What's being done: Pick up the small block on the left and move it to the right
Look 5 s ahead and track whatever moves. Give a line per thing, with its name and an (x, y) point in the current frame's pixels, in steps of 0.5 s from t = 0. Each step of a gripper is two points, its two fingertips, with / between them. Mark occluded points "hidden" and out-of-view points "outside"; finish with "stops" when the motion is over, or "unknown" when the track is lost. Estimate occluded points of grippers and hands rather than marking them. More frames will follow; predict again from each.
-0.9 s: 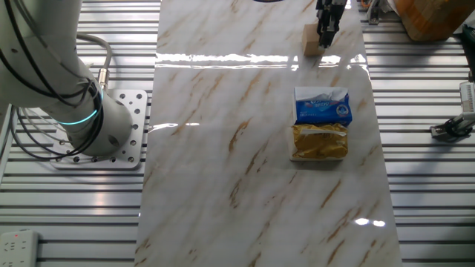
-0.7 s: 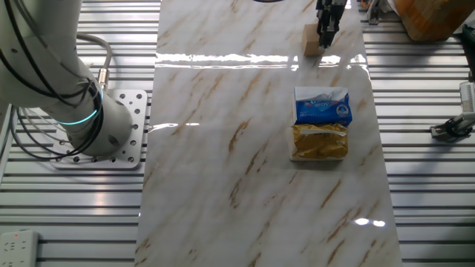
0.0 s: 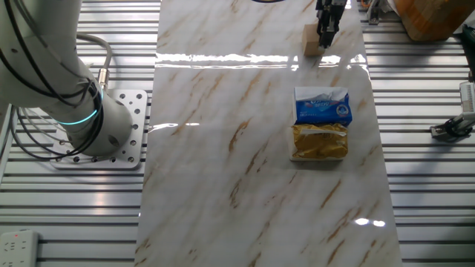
gripper: (320, 34)/(320, 50) (320, 34)/(320, 50) (320, 34)/(320, 50) (320, 29)/(321, 52) (320, 26)/(321, 53) (320, 30)/(321, 52) (320, 30)/(321, 52) (320, 29)/(321, 52) (327, 21)/(328, 43) (328, 24)/(328, 36) (329, 25)/(330, 34)

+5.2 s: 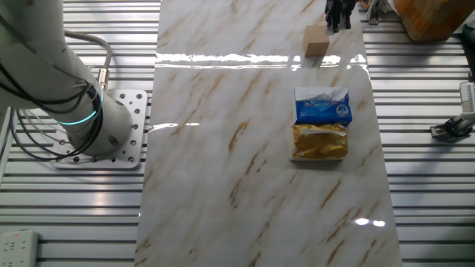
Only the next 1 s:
gripper: (328, 34)/(328, 36) (335, 48)/(335, 48) (341, 70)/(341, 70)

